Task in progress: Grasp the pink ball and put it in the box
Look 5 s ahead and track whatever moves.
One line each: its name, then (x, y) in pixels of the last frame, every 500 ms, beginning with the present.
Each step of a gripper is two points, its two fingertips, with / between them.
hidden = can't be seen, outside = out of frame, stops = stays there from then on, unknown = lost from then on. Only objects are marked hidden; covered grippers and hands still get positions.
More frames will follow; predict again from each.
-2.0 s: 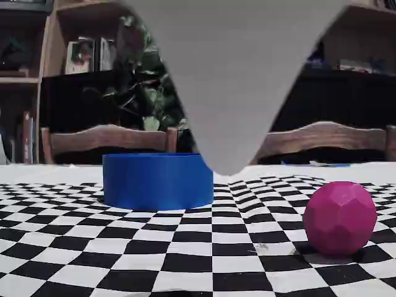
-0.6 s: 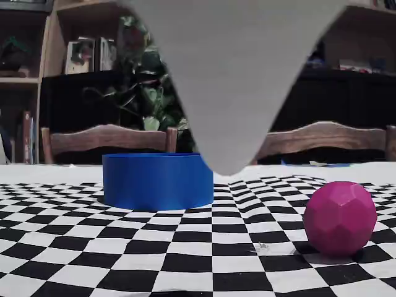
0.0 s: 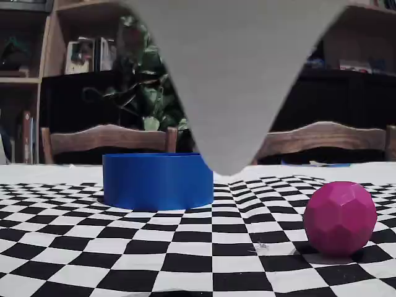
pink faceted ball: (340, 219) (340, 219) (340, 219) (340, 219) (339, 219) (337, 219) (336, 219) (336, 219) (334, 219) (328, 219) (320, 220)
white robot gripper: (227, 173)/(225, 167) (227, 173)/(225, 167) (227, 173)/(225, 167) (227, 173)/(225, 167) (227, 147)/(224, 142) (226, 121)/(224, 116) (226, 100)/(224, 96) outside outside outside outside

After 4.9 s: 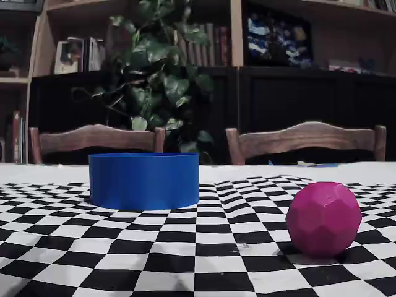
pink faceted ball: (324, 220) (306, 220) (285, 220) (253, 221) (220, 222) (202, 222) (195, 222) (190, 222) (186, 223) (183, 223) (180, 223)
white robot gripper: outside outside outside outside outside outside outside outside outside (246, 58)/(116, 62) (248, 94)/(115, 97)

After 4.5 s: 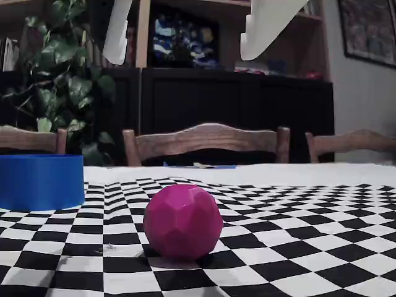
pink faceted ball: (183, 223) (180, 223) (176, 222) (173, 222) (172, 222) (171, 222) (174, 222) (181, 222) (186, 222) (179, 222) (174, 222)
white robot gripper: (246, 58)/(116, 62) (248, 94)/(115, 97) (249, 130)/(115, 133) (250, 162)/(114, 164) (250, 181)/(115, 182) (250, 199)/(116, 200) (250, 209)/(117, 209) (249, 204)/(120, 205) (248, 202)/(122, 202) (247, 204)/(124, 204) (247, 209)/(127, 208)

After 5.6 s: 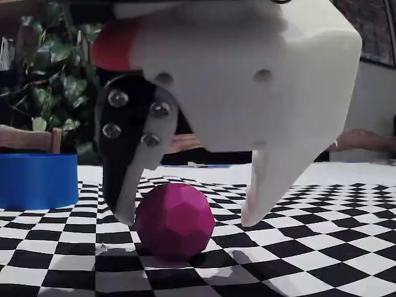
pink faceted ball: (174, 222) (176, 222) (177, 222) (178, 222) (178, 222) (183, 219) (197, 212) (208, 197) (207, 151) (207, 127) (206, 104)
white robot gripper: (246, 224)/(129, 223) (246, 225)/(130, 224) (245, 226)/(131, 226) (245, 228)/(132, 227) (245, 229)/(132, 228) (246, 228)/(139, 228) (248, 224)/(154, 224) (250, 211)/(166, 213) (247, 166)/(166, 169) (246, 144)/(166, 146) (245, 121)/(166, 123)

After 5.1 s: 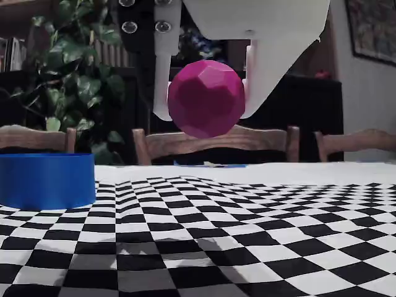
pink faceted ball: (206, 99) (207, 95) (207, 98) (207, 103) (206, 103) (207, 102) (207, 101) (208, 102) (208, 105) stops
white robot gripper: (244, 116)/(166, 119) (246, 113)/(167, 115) (247, 116)/(166, 118) (247, 121)/(165, 123) (247, 121)/(165, 124) (245, 119)/(168, 122) (242, 117)/(171, 120) (239, 117)/(175, 119) (236, 117)/(179, 119) (234, 118)/(180, 119) (233, 118)/(182, 120)

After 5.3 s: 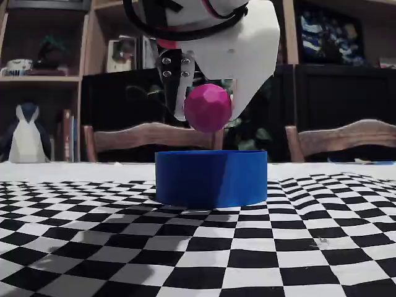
pink faceted ball: (208, 108) (208, 111) (208, 113) (208, 115) (208, 116) (208, 118) (207, 120) (208, 123) (208, 127) hidden hidden
white robot gripper: (232, 119)/(183, 120) (231, 120)/(183, 121) (230, 122)/(184, 123) (229, 123)/(184, 123) (228, 125)/(185, 124) (227, 126)/(185, 125) (227, 127)/(185, 127) (227, 130)/(186, 130) (227, 133)/(180, 132) (226, 132)/(166, 129) (226, 132)/(152, 125)

